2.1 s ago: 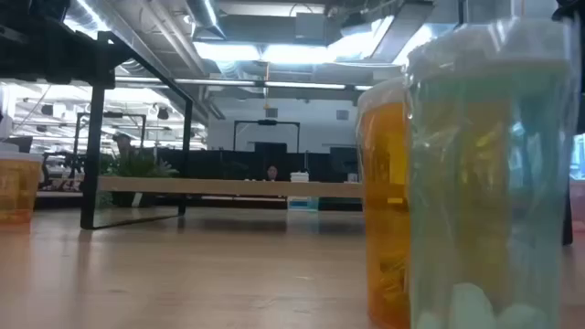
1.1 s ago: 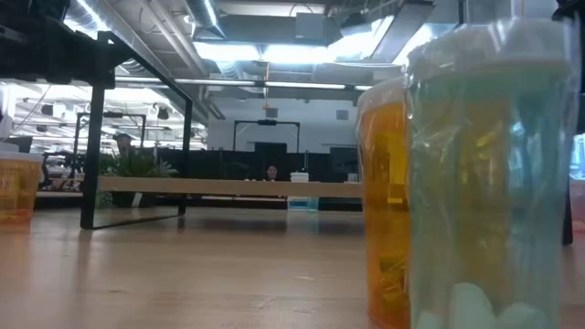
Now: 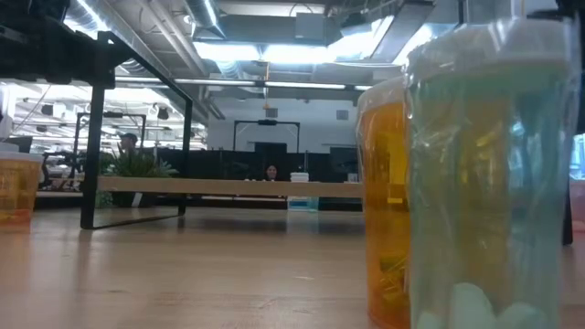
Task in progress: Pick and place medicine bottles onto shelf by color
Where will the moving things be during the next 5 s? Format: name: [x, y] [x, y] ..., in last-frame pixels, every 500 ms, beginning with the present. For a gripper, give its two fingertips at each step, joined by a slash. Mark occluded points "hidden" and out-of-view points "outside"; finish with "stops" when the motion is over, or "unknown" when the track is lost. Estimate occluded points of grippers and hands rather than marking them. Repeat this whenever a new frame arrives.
robot's left gripper: [126, 53]/[126, 53] [126, 53]/[126, 53] [126, 53]/[126, 53] [126, 53]/[126, 53] [127, 52]/[127, 52] [129, 28]/[129, 28] [146, 10]/[146, 10] [166, 3]/[166, 3] outside stops
robot's right gripper: [537, 0]/[536, 1] [476, 7]/[476, 7] [442, 22]/[442, 22] [429, 54]/[429, 54] [469, 65]/[469, 65] [528, 58]/[528, 58] [536, 51]/[532, 58] [569, 48]/[548, 65] outside/[574, 89] outside outside

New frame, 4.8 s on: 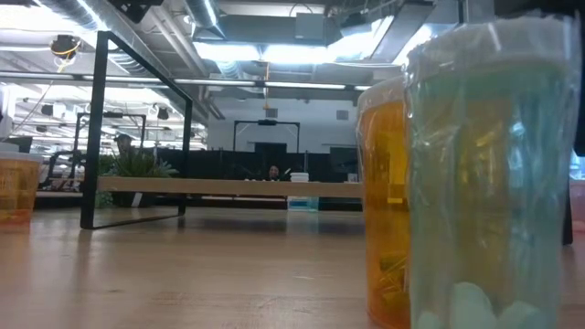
robot's right gripper: outside outside/[581, 148] outside/[565, 161] outside/[564, 161] outside/[570, 162] [570, 131]/[567, 135] [570, 134]/outside [581, 148]/outside [583, 163]/outside [579, 168]/outside [566, 175]/outside

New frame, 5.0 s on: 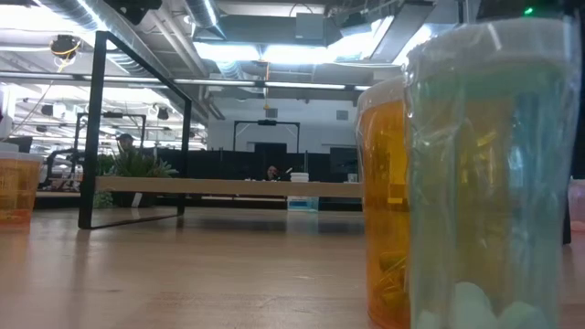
pink medicine bottle: [579, 205] [579, 205] [578, 205] [575, 205] [573, 205] hidden hidden hidden [373, 93] [339, 132] [315, 168]
robot's right gripper: [566, 175]/outside [565, 177]/outside [576, 187]/outside [574, 188]/outside [566, 184]/[577, 180] [574, 157]/[583, 153] [525, 98]/[533, 97] [456, 52]/[463, 54] [386, 71]/[389, 74] [341, 122]/[341, 125] [313, 151]/[315, 152]

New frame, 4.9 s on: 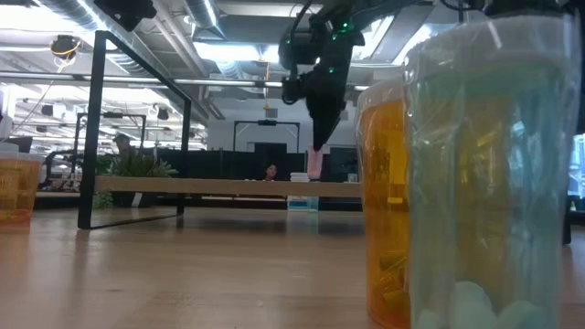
pink medicine bottle: [314, 163] [316, 191] [313, 192] [310, 194] [309, 194] [308, 194] [306, 196] [303, 197] [303, 197] [303, 197] [303, 191]
robot's right gripper: [314, 145]/[315, 146] [317, 175]/[318, 175] [312, 176]/[314, 175] [307, 178]/[309, 177] [307, 178]/[310, 177] [307, 178]/[309, 177] [303, 177]/[305, 177] [301, 177]/[303, 176] [300, 185]/[303, 184] stops

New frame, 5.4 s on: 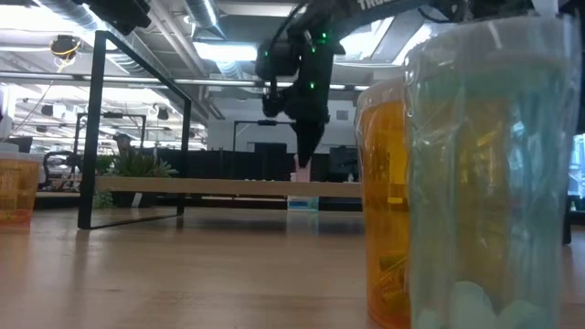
pink medicine bottle: [303, 173] [319, 137] [342, 97] [376, 90] hidden hidden hidden hidden hidden hidden hidden
robot's left gripper: [146, 23]/[146, 23] [146, 23]/[146, 23] [137, 17]/[137, 17] [136, 11]/[136, 11] outside stops
robot's right gripper: [302, 159]/[303, 159] [322, 124]/[320, 126] [343, 73]/[341, 78] [416, 87]/[417, 90] [440, 109]/[445, 113] [446, 118]/[450, 122] [458, 118]/[451, 123] [463, 123]/[452, 127] [461, 130]/[451, 133] [463, 138]/[453, 140] [471, 140]/[455, 143]

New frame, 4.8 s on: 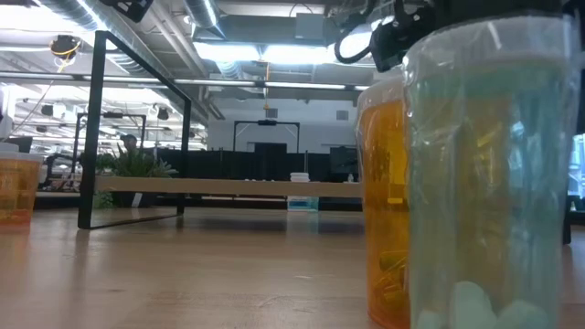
robot's left gripper: outside outside outside outside outside [152, 4]/[152, 4] [159, 7]/[159, 7] [192, 29]/[192, 29] [198, 44]/[198, 44] [196, 50]/[196, 50] [192, 56]/[192, 56]
robot's right gripper: [469, 141]/[456, 143] [471, 136]/[454, 139] [482, 136]/[464, 139] [479, 98]/[464, 108] [454, 50]/[448, 63] [422, 46]/[421, 57] [392, 36]/[385, 47] [346, 57]/[346, 62] [319, 115]/[325, 116] [305, 156]/[310, 155] [308, 172]/[312, 169]

